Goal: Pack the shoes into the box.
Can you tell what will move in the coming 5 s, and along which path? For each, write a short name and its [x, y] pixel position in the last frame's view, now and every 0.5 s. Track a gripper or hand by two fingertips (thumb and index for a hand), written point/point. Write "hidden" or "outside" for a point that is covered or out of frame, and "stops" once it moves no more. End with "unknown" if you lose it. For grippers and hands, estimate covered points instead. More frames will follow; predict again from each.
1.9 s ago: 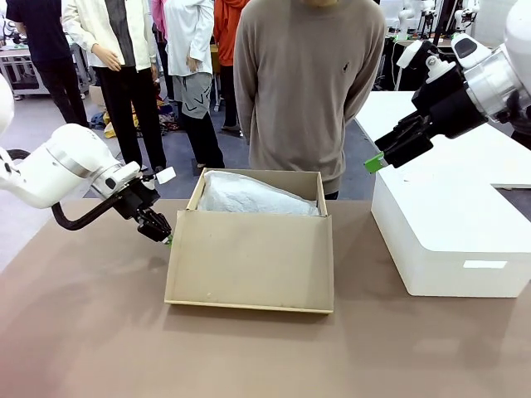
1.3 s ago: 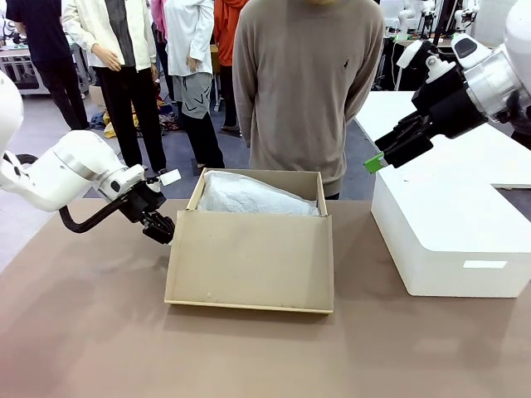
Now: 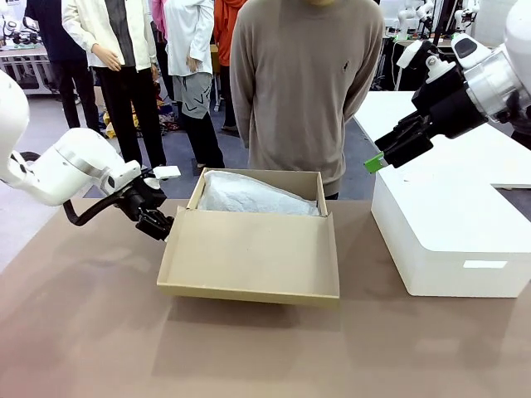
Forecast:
brown cardboard shoebox: [252, 235] [255, 216] [258, 198] [258, 198] [257, 209] stops
robot's left gripper: [183, 249]/[183, 249] [179, 232]/[179, 232] [189, 210]/[189, 210] [197, 193]/[197, 193] [197, 181]/[197, 181] [195, 183]/[195, 183] [196, 182]/[196, 182] [192, 183]/[192, 183] [156, 183]/[158, 180] [124, 186]/[127, 176] [106, 198]/[108, 182]
robot's right gripper: [378, 148]/[367, 167] [378, 148]/[367, 167] [378, 148]/[367, 167] [378, 148]/[367, 167] [378, 148]/[367, 167] [378, 148]/[367, 167] [378, 148]/[367, 167] [378, 148]/[367, 167] [378, 148]/[367, 167] [367, 149]/[359, 163] [329, 133]/[326, 137]

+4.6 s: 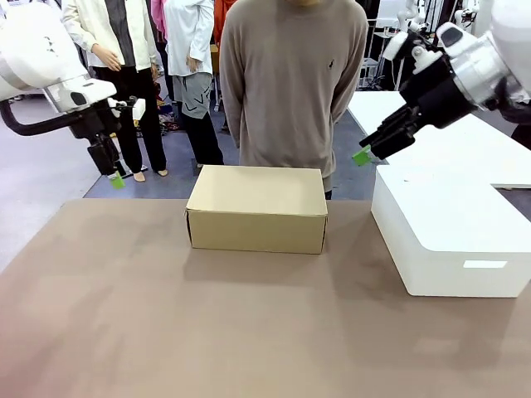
hand on the left: outside outside outside outside outside outside outside outside outside [197, 189]/[196, 199] [172, 163]/[178, 171]
hand on the right: outside outside outside outside outside outside outside outside outside [337, 194]/[344, 201] [356, 164]/[358, 172]
robot's left gripper: [118, 188]/[121, 176] [105, 200]/[107, 184] [106, 205]/[106, 189] stops
robot's right gripper: [360, 146]/[353, 158] [322, 135]/[321, 137] [309, 140]/[309, 140] [308, 141]/[308, 141] [304, 140]/[303, 140] [283, 155]/[283, 155] [270, 171]/[270, 171] [269, 183]/[269, 183] [269, 176]/[268, 177] [275, 158]/[275, 158] [297, 168]/[297, 168]

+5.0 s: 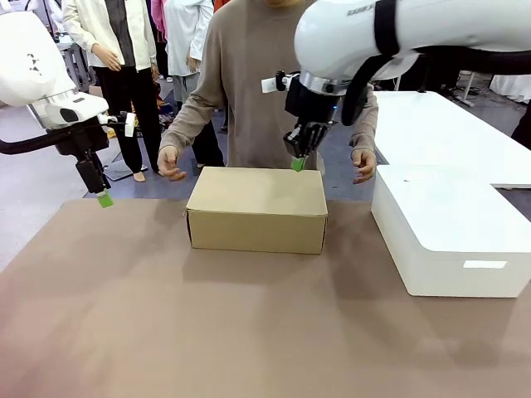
brown cardboard shoebox: [257, 210] [257, 210] [258, 208] [322, 126] [382, 70] [423, 118] [440, 143] [441, 154] stops
hand on the left: [172, 163]/[178, 171] [163, 169]/[151, 197] [190, 191]/[187, 213] [269, 105]/[278, 137] [333, 36]/[352, 75] outside outside [444, 151]/[456, 164] [358, 143]/[363, 155] [287, 174]/[283, 181] [275, 187]/[271, 192]
hand on the right: [356, 164]/[358, 172] [343, 180]/[352, 216] [327, 200]/[327, 226] outside outside outside outside outside outside [357, 172]/[363, 178] [353, 172]/[359, 177]
robot's right gripper: [297, 168]/[297, 168] [336, 181]/[327, 189] [365, 196]/[347, 215] [371, 200]/[351, 222] stops

